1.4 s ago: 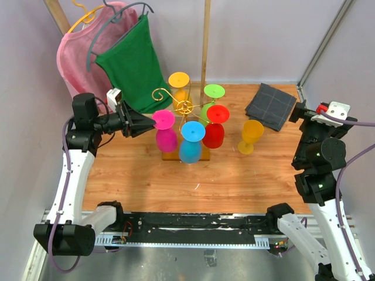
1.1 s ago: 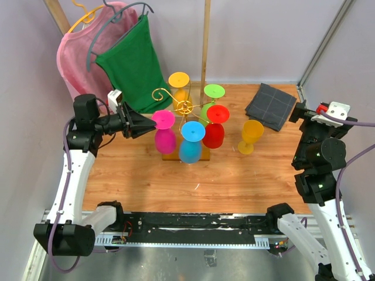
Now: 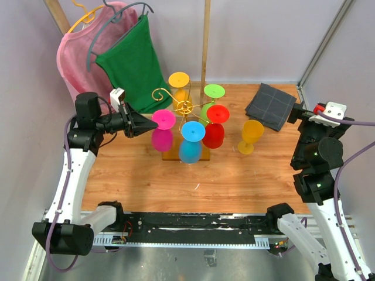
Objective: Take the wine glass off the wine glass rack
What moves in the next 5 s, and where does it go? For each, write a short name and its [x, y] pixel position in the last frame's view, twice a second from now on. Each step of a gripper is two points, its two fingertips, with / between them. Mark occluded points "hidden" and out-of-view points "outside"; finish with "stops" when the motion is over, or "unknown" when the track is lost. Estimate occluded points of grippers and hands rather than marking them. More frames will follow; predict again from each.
pink wine glass: [163, 132] [163, 130] [163, 128] [163, 126] [161, 127] [160, 128] [159, 127] [158, 124] [160, 122] [167, 124] [172, 127]
robot's left gripper: [157, 125]/[158, 124] [158, 124]/[158, 124] [157, 121]/[157, 121] [154, 120]/[154, 120] [153, 122]/[153, 122] [151, 122]/[151, 122] [149, 121]/[149, 121] [149, 118]/[149, 118] [150, 116]/[150, 116] [158, 117]/[158, 117] [164, 122]/[164, 122]

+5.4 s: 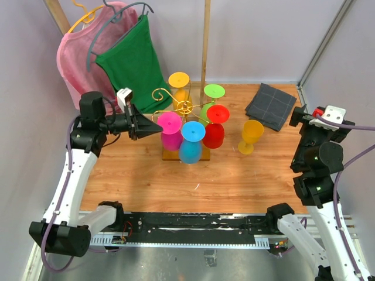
pink wine glass: [171, 132] [169, 139] [159, 139] [152, 134] [141, 122] [129, 97] [140, 65] [156, 51] [168, 56] [173, 60] [175, 60]
robot's left gripper: [162, 128]/[162, 128] [160, 136]/[160, 136] [149, 137]/[149, 137] [145, 135]/[145, 135] [134, 124]/[134, 124] [121, 103]/[121, 103] [128, 71]/[128, 71] [146, 72]/[146, 72] [157, 88]/[157, 88] [160, 95]/[160, 95] [164, 97]/[164, 97]
robot's right gripper: [306, 104]/[338, 112] [304, 103]/[337, 111] [301, 102]/[333, 109] [299, 100]/[331, 107] [299, 97]/[331, 104] [297, 96]/[329, 102] [282, 79]/[314, 80] [249, 61]/[276, 55] [211, 60]/[220, 62] [205, 46]/[204, 52] [192, 49]/[190, 55]

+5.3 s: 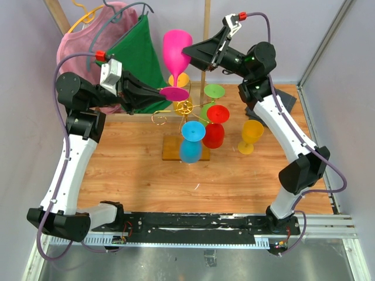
pink wine glass: [176, 61] [179, 63] [183, 66] [183, 66] [187, 63] [224, 59] [280, 67] [291, 92] [302, 117] [293, 126] [286, 130]
robot's left gripper: [166, 96]/[166, 96] [167, 97]/[167, 97] [169, 102]/[169, 102] [170, 100]/[170, 100] [169, 86]/[171, 112] [155, 76]/[159, 99] [147, 70]/[152, 91] [146, 70]/[151, 90] [147, 71]/[151, 90] [148, 74]/[151, 92] [149, 75]/[153, 90]
robot's right gripper: [183, 50]/[181, 56] [181, 46]/[177, 54] [180, 51]/[175, 61] [179, 51]/[177, 58] [180, 50]/[178, 57] [222, 35]/[220, 42] [287, 53]/[296, 59] [303, 85]/[321, 92] [303, 99]/[323, 103] [290, 109]/[309, 112] [281, 113]/[299, 115]

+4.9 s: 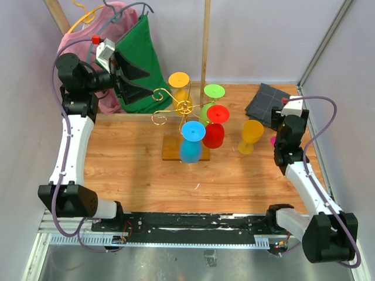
pink wine glass: [287, 129] [283, 132] [280, 134] [279, 135] [279, 136] stops
robot's left gripper: [149, 74]/[153, 90] [149, 75]/[153, 90] [150, 80]/[154, 95] [152, 84]/[157, 99] [154, 85]/[158, 101] [154, 87]/[159, 103] [154, 88]/[159, 104] [154, 89]/[159, 105] [154, 89]/[158, 104] [150, 75]/[157, 85] [150, 75]/[157, 76]
robot's right gripper: [282, 113]/[300, 115] [279, 117]/[296, 120] [276, 118]/[292, 121] [275, 122]/[291, 125] [276, 125]/[292, 129] [276, 125]/[292, 130] [274, 126]/[294, 132] [276, 123]/[297, 130] [282, 111]/[305, 118] [296, 77]/[326, 84] [278, 65]/[306, 70]

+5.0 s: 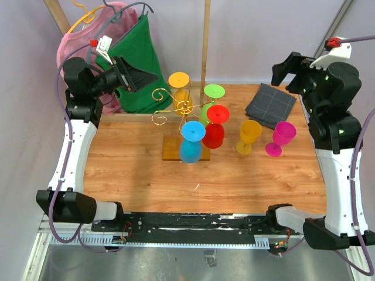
robot's right gripper: [274, 66]/[301, 71] [240, 90]/[252, 101] [234, 101]/[237, 110] [233, 113]/[236, 122] [216, 129]/[220, 138] [204, 126]/[207, 133] [202, 125]/[204, 131] [200, 129]/[202, 134] [201, 131]/[201, 133] stops

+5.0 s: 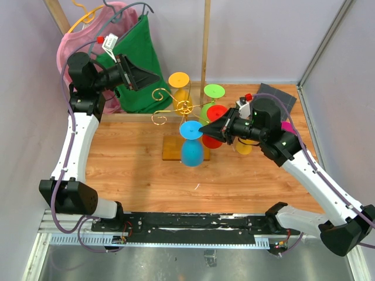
blue wine glass: [192, 145] [193, 143] [191, 142] [187, 142] [185, 139] [188, 132] [195, 126] [200, 130] [203, 134] [205, 138] [206, 143]
robot's right gripper: [200, 130]/[200, 131] [199, 128]/[199, 128] [198, 130]/[198, 130] [193, 129]/[193, 129] [191, 126]/[191, 126] [195, 118]/[195, 119] [204, 112]/[204, 113] [209, 118]/[209, 118] [212, 125]/[212, 126] [214, 126]/[214, 127] [216, 132]/[216, 132]

